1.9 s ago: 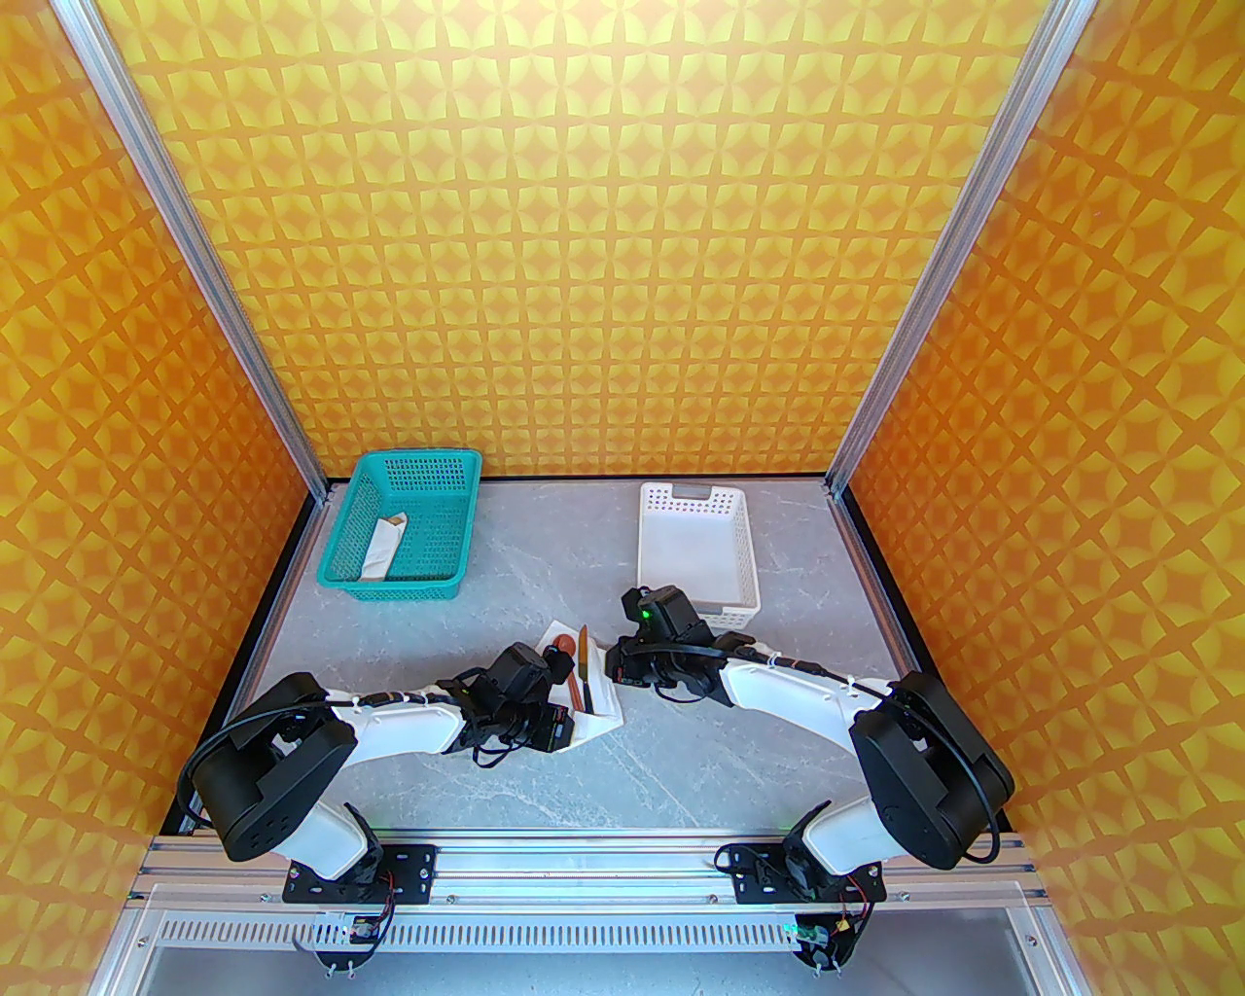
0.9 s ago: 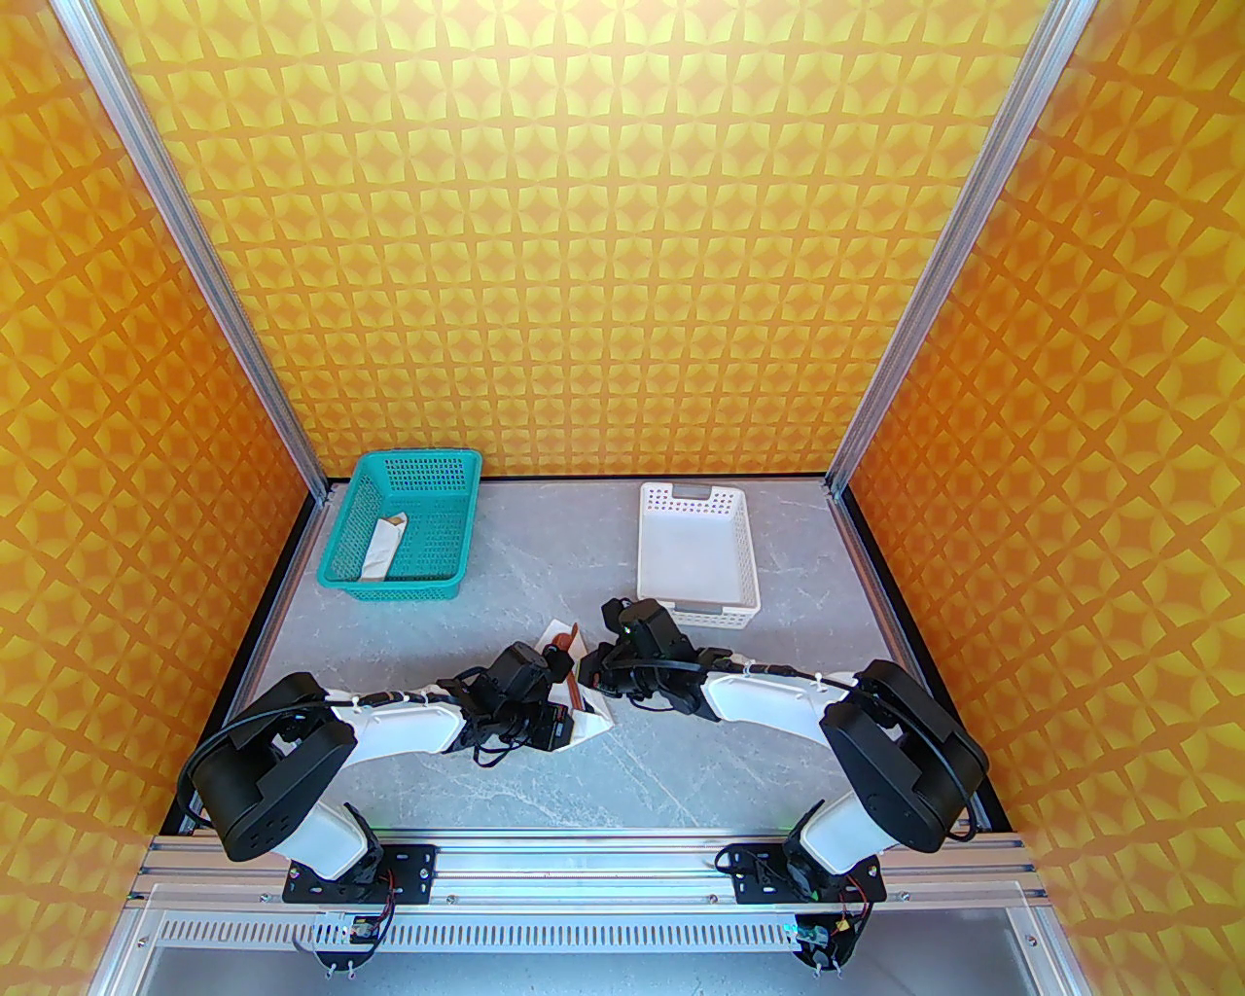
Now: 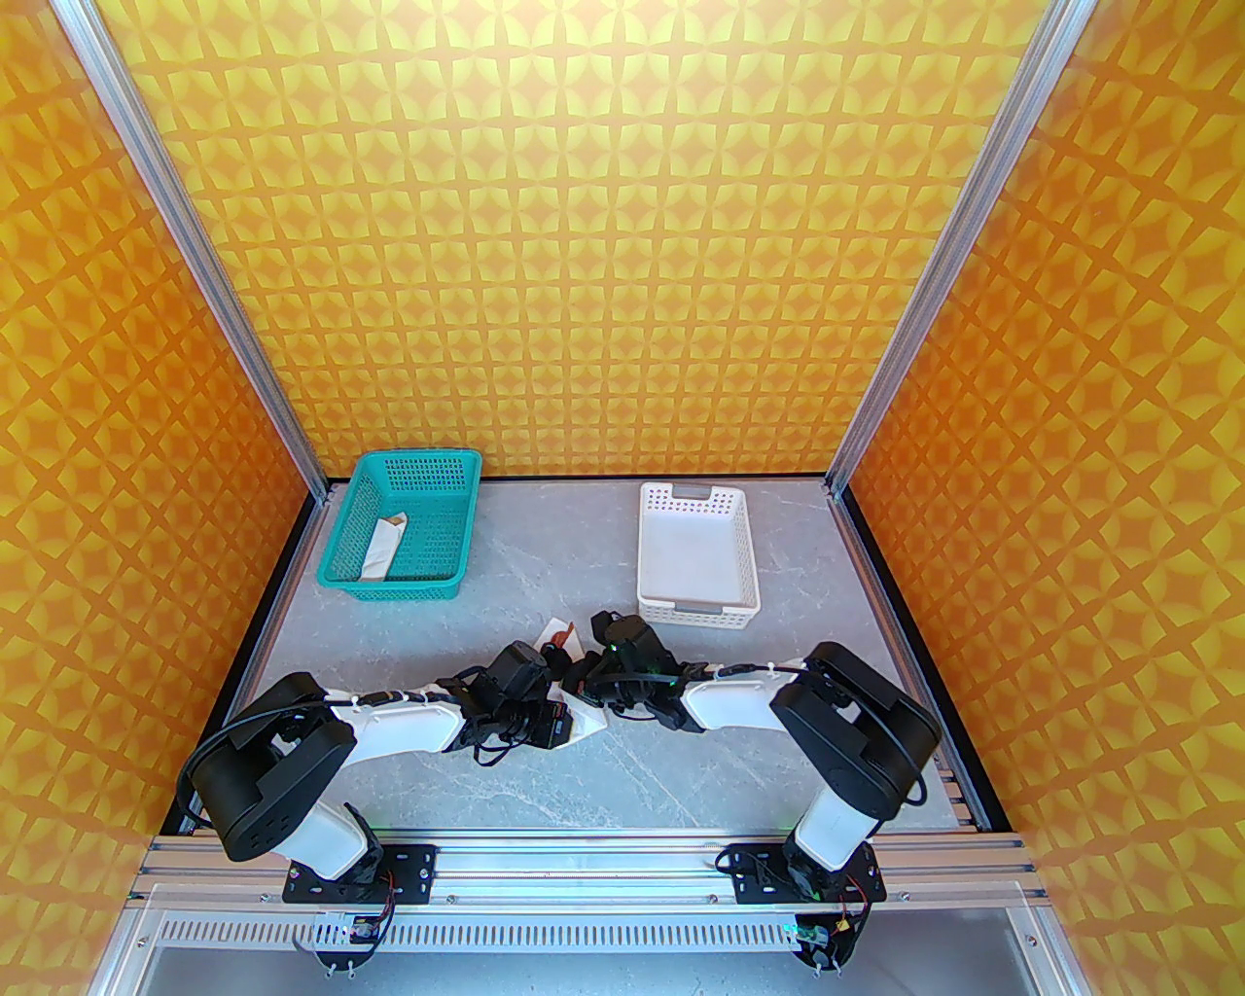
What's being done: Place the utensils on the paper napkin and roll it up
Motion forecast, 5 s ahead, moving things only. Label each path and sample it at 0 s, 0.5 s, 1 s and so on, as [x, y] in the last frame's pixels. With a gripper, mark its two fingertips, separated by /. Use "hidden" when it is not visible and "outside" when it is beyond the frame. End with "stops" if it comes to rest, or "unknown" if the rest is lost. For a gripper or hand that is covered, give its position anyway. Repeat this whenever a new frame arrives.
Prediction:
left gripper: [570, 728]/[570, 716] [554, 716]/[553, 702] [538, 704]/[536, 687] [521, 693]/[519, 673] [524, 689]/[521, 672] [530, 682]/[526, 666] [535, 681]/[531, 665] [539, 685]/[535, 669] stops
right gripper: [562, 677]/[562, 687] [558, 678]/[558, 687] [553, 678]/[553, 688] [549, 679]/[549, 689] [543, 676]/[543, 686] [547, 678]/[547, 688] [551, 679]/[551, 689] [551, 679]/[551, 689] [551, 683]/[551, 693] [562, 694]/[562, 705] [573, 705]/[573, 717]

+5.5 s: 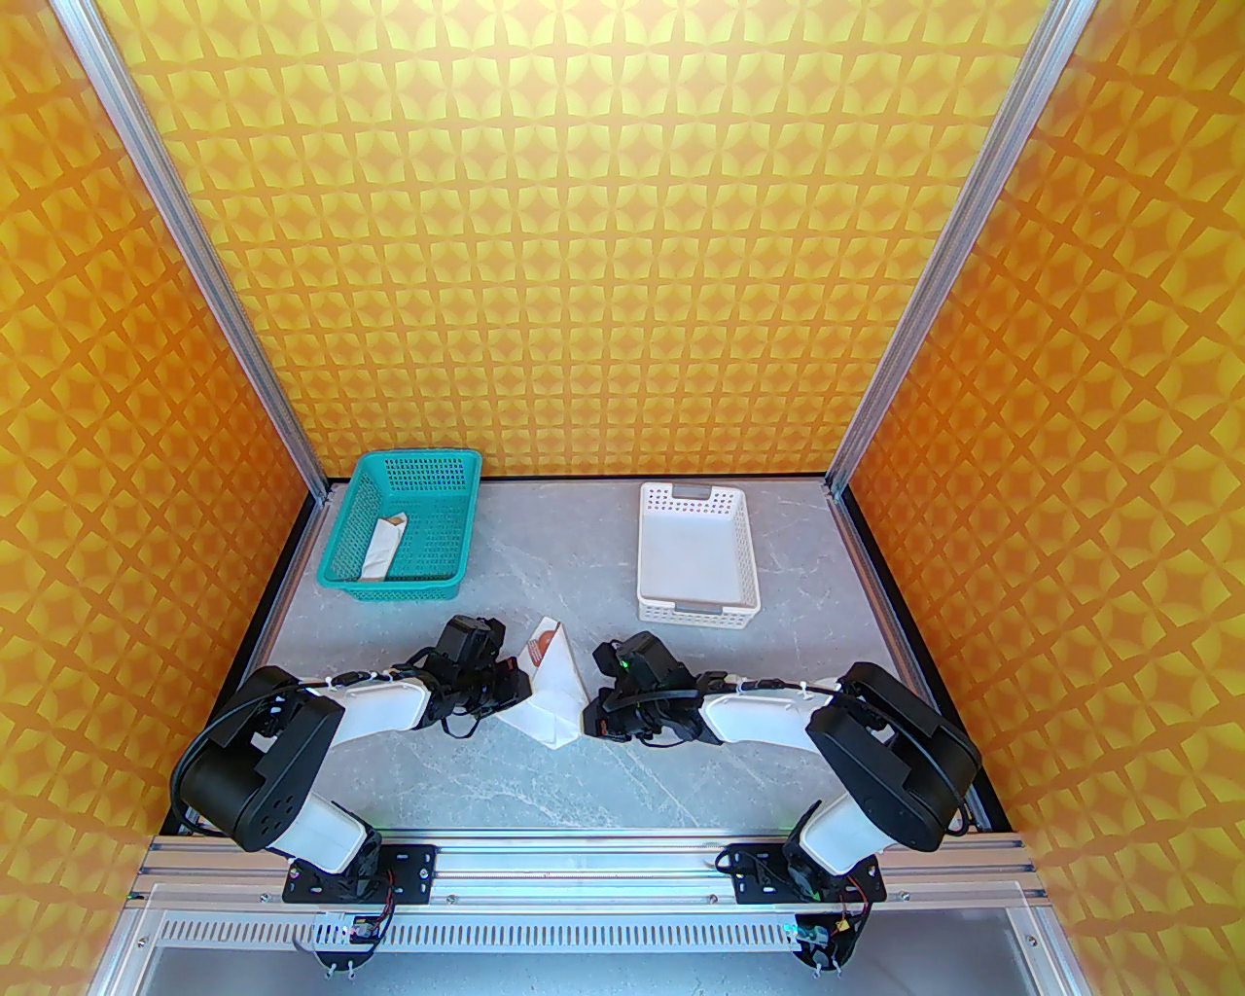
right gripper: [584, 716]/[584, 729] [584, 718]/[586, 731] [597, 726]/[599, 739] [585, 685]/[586, 699] [572, 644]/[573, 658] [569, 637]/[569, 651] [567, 639]/[567, 652] [567, 641]/[567, 654] [569, 645]/[569, 659] stops

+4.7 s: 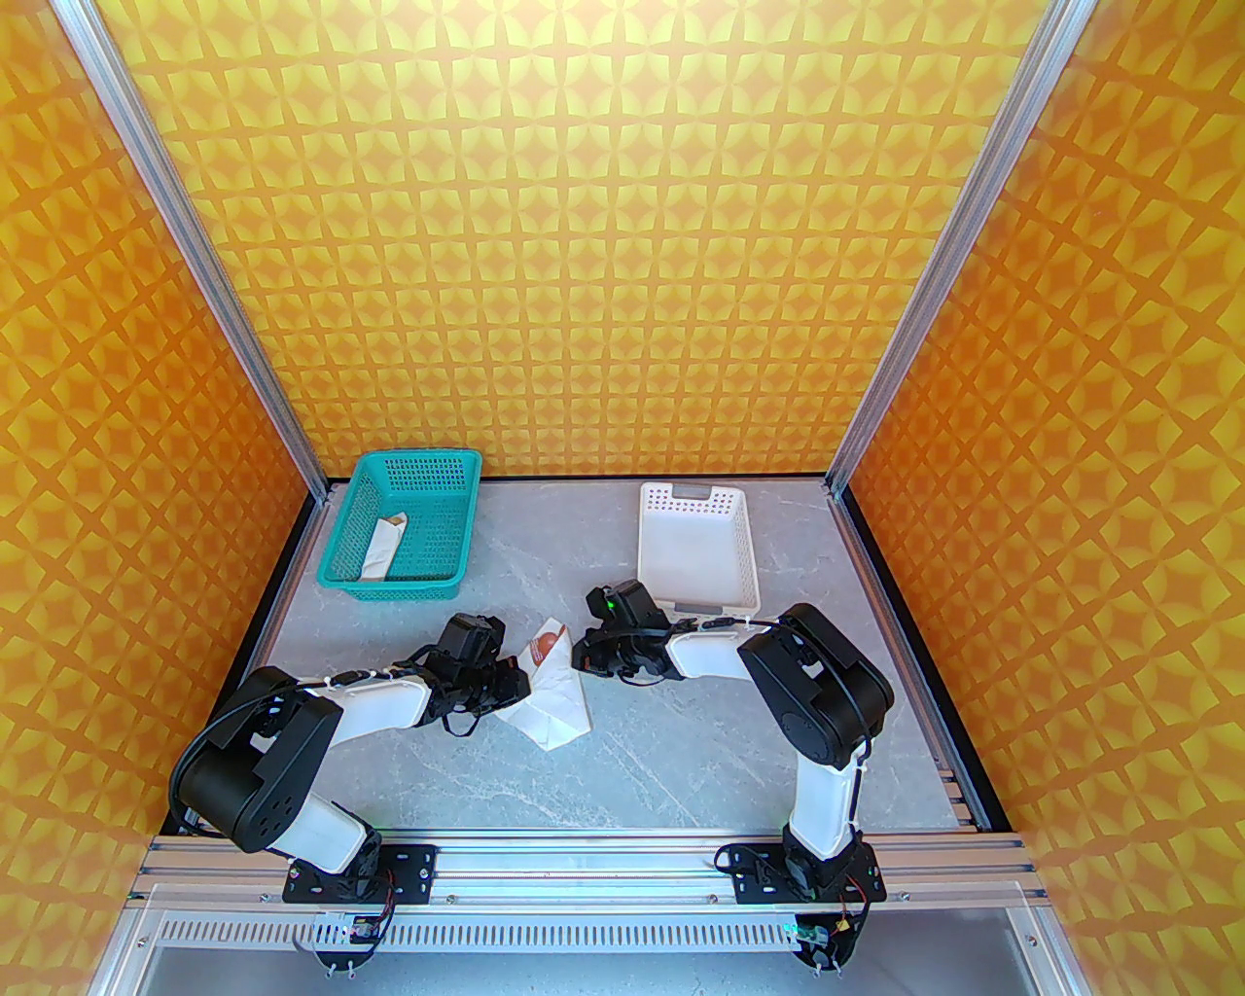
right gripper: [572, 652]/[572, 665] [574, 650]/[576, 663] [572, 663]/[572, 677] [573, 670]/[574, 684] [575, 677]/[576, 690] [577, 684]/[579, 698] [580, 689]/[582, 704] [581, 692]/[583, 707] [581, 706]/[583, 721] [580, 708]/[583, 724] [554, 689]/[562, 708]

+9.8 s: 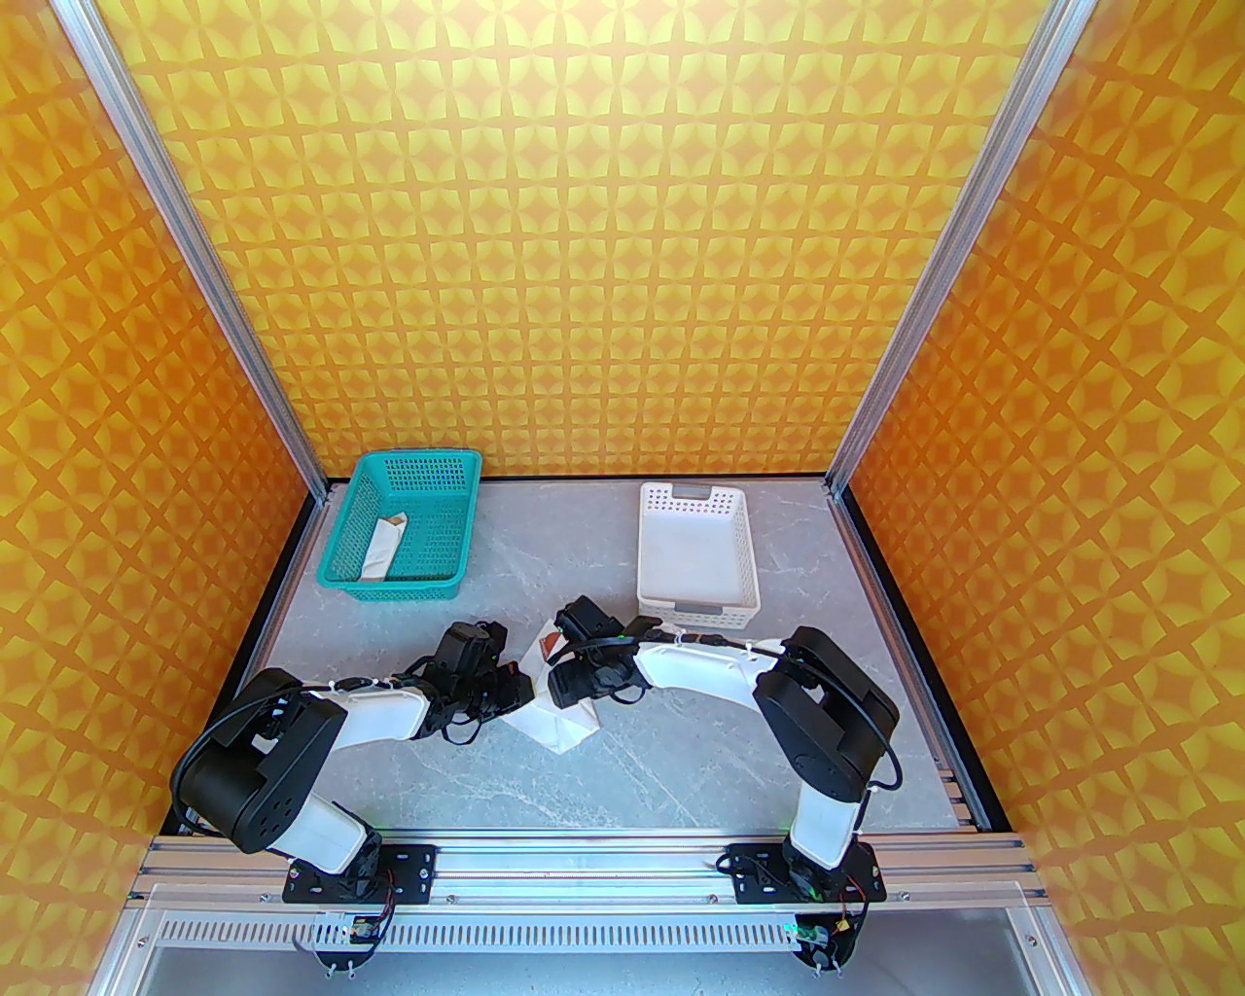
left gripper: [533, 696]/[529, 681] [533, 696]/[529, 681] [533, 696]/[529, 681] [533, 696]/[529, 681] [533, 696]/[529, 681] [534, 698]/[530, 681] [535, 700]/[531, 681] [515, 693]/[509, 673] [510, 705]/[504, 685] [510, 708]/[504, 692] [522, 694]/[517, 680]

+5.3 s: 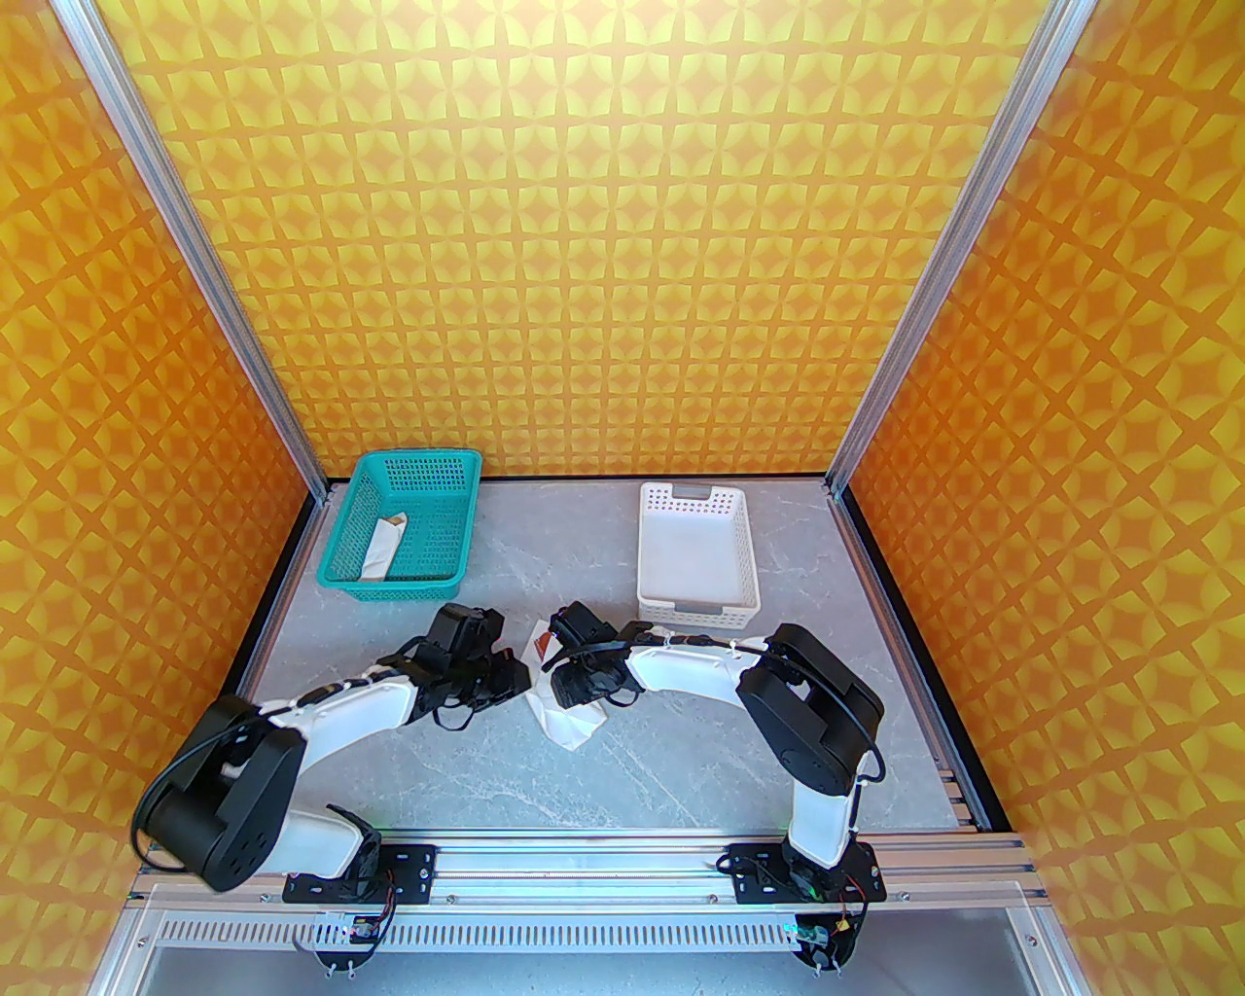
left gripper: [531, 683]/[527, 671] [543, 681]/[539, 669] [547, 685]/[543, 673] [547, 685]/[543, 673] [547, 685]/[543, 673] [547, 685]/[543, 673] [543, 682]/[540, 670] [544, 670]/[540, 658] [554, 653]/[550, 641] [566, 644]/[562, 633] [572, 646]/[568, 634]
right gripper: [554, 695]/[562, 708] [554, 695]/[562, 708] [552, 695]/[560, 708] [587, 686]/[593, 705] [594, 698]/[600, 716] [592, 706]/[598, 724] stops

